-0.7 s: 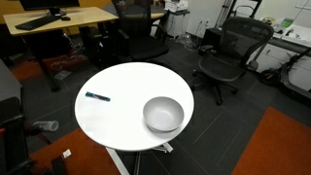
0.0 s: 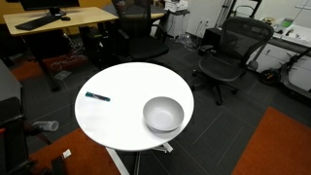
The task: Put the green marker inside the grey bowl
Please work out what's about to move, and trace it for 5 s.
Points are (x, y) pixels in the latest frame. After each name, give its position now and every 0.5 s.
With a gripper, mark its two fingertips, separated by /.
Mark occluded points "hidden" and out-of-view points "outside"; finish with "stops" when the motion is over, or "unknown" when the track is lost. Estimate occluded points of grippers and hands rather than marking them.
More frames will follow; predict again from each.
gripper: (15, 1)/outside (19, 21)/(26, 13) (23, 38)/(38, 29) (38, 54)/(55, 45) (50, 67)/(67, 57) (63, 79)/(79, 68) (80, 92)/(94, 81) (86, 94)/(98, 83) (92, 96)/(104, 84) (93, 98)/(104, 86) (94, 99)/(104, 87)

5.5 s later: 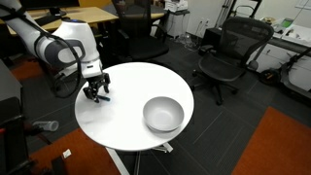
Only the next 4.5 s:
green marker: (98, 97) (103, 96) (109, 95) (117, 95) (132, 94) (145, 96) (154, 102) (161, 111) (164, 116) (164, 116)
gripper: (98, 101)/(107, 92) (104, 96)/(107, 93) (108, 96)/(110, 94) (121, 98)/(123, 96) (139, 97)/(141, 94) (151, 99)/(153, 96) (160, 109)/(161, 105) (166, 111)/(168, 104) (165, 112)/(170, 95) (170, 102)/(173, 83)

